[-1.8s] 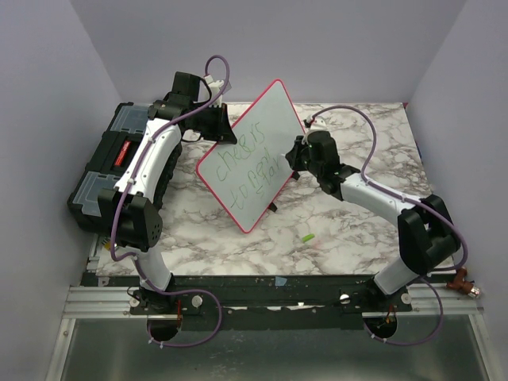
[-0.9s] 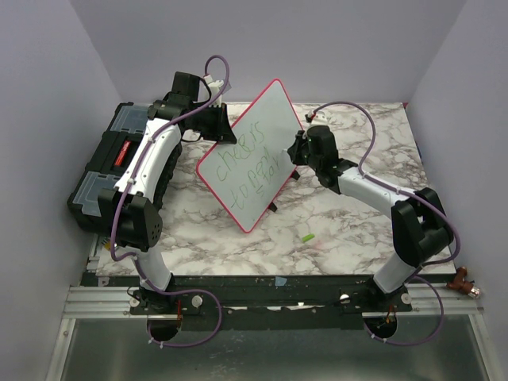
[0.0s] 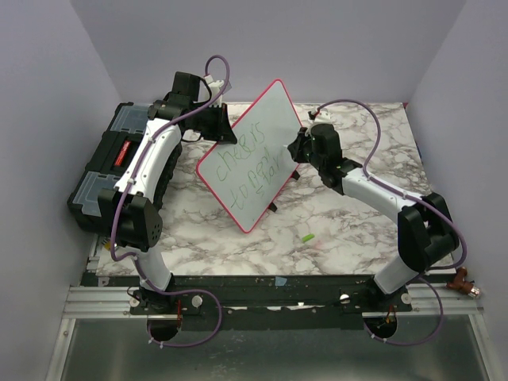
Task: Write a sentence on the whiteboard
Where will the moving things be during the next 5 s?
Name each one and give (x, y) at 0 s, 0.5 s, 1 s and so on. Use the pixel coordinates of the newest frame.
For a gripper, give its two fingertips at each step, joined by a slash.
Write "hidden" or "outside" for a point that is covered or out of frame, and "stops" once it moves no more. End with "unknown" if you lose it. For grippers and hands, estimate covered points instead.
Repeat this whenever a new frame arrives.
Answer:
white marker pen: (296, 148) (294, 148) (294, 153) (297, 159) (298, 160) (300, 152) hidden hidden hidden hidden hidden
robot's left gripper: (235, 140)/(236, 140) (235, 140)/(236, 140) (235, 140)/(236, 140) (235, 140)/(236, 140) (235, 140)/(236, 140) (235, 140)/(236, 140) (235, 140)/(236, 140) (234, 139)/(235, 139) (229, 141)/(230, 141) (226, 139)/(229, 140) (221, 141)/(226, 142)
robot's right gripper: (290, 146)/(292, 146) (287, 147)/(289, 147) (288, 151)/(289, 151) (291, 160)/(292, 160) (292, 160)/(293, 160) (293, 150)/(295, 150) (305, 124)/(307, 124) (312, 131)/(314, 131) (312, 135)/(314, 135) (312, 136)/(314, 136) (312, 139)/(314, 139)

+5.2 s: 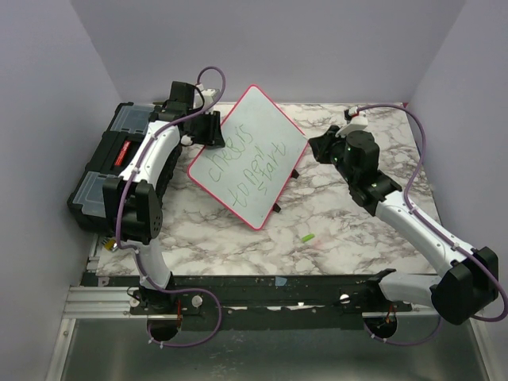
robot's left gripper: (217, 143)/(224, 144) (213, 145)/(223, 147) (210, 139)/(226, 142) (204, 126)/(229, 132) (239, 164)/(260, 180) (267, 207)/(280, 223) (299, 229)/(307, 242) (308, 234)/(315, 245) (305, 236)/(311, 246) (307, 237)/(311, 245) (307, 239)/(308, 240)
robot's right gripper: (312, 139)/(314, 139) (312, 140)/(314, 140) (312, 140)/(314, 141) (315, 139)/(317, 139) (321, 141)/(323, 142) (333, 149)/(335, 149) (335, 154)/(337, 154) stops

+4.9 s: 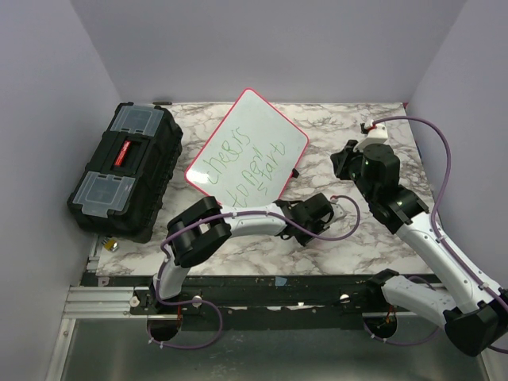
white marker pen: hidden hidden hidden hidden (300, 169) (289, 177) (278, 186) (275, 188) (272, 191) stops
green marker cap: hidden hidden hidden hidden (247, 192) (247, 197) (248, 202) stops
robot's left gripper: (307, 238)/(309, 241) (298, 240)/(300, 242) (291, 212)/(292, 215) (260, 196)/(261, 199) (247, 198)/(249, 201) (248, 203)/(249, 206) (247, 203)/(248, 206) (247, 202)/(248, 206) (249, 201)/(250, 204) stops
robot's right gripper: (335, 155)/(337, 155) (330, 156)/(332, 157) (323, 157)/(325, 157) (315, 161)/(317, 161) (292, 168)/(294, 167) (282, 178)/(283, 177) (279, 185)/(279, 184) (277, 185)/(277, 184) (275, 188)/(275, 187) stops

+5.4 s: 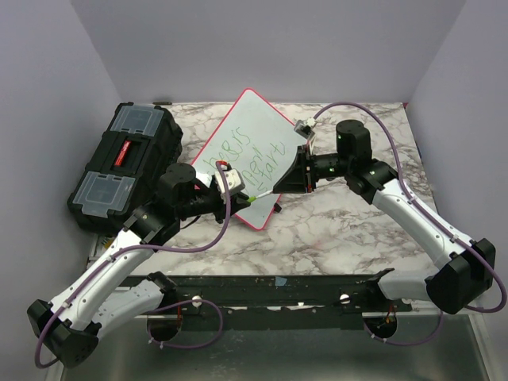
white marker pen: (271, 191) (271, 189) (270, 190) (269, 192) (269, 197) (270, 202) (271, 208) (269, 212) (270, 203) (270, 196) (282, 204)
green marker cap: (250, 200) (251, 199) (251, 200) (252, 201) (254, 205) (256, 210) (257, 218) (254, 225) hidden hidden (271, 212)
robot's left gripper: (250, 200)/(251, 203) (250, 200)/(251, 203) (250, 200)/(251, 203) (251, 201)/(252, 204) (253, 205)/(254, 208) (256, 211)/(256, 214) (260, 219)/(260, 221) (267, 218)/(267, 220) (271, 209)/(270, 213) (267, 192)/(271, 209) (243, 160)/(259, 182)
robot's right gripper: (273, 190)/(273, 189) (273, 187)/(273, 186) (274, 188)/(274, 187) (272, 190)/(272, 189) (268, 196)/(269, 195) (266, 202)/(266, 201) (265, 207)/(265, 206) (267, 211)/(267, 210) (267, 206)/(267, 205) (265, 197)/(266, 196) (276, 205)/(277, 204)

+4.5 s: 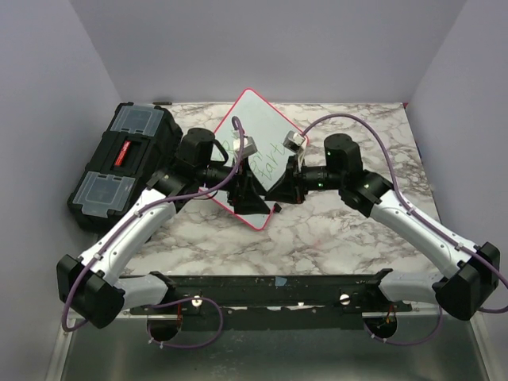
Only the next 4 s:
white marker pen: (270, 196) (282, 204) (296, 197) (305, 199) (313, 199) stops
green marker cap: hidden (271, 212) (289, 206) (299, 209) (303, 208) stops
robot's left gripper: (267, 193)/(271, 209) (243, 160)/(260, 182) (234, 162)/(253, 183) (232, 163)/(252, 184) (231, 163)/(251, 184) (230, 164)/(250, 185) (217, 162)/(240, 183) (192, 154)/(222, 170) (178, 152)/(211, 164)
robot's right gripper: (265, 197)/(266, 195) (276, 206)/(277, 205) (294, 195)/(296, 194) (301, 203)/(303, 202) (299, 200)/(326, 195) (302, 172)/(331, 168) (299, 165)/(329, 161) (301, 148)/(330, 148) (311, 163)/(336, 166)

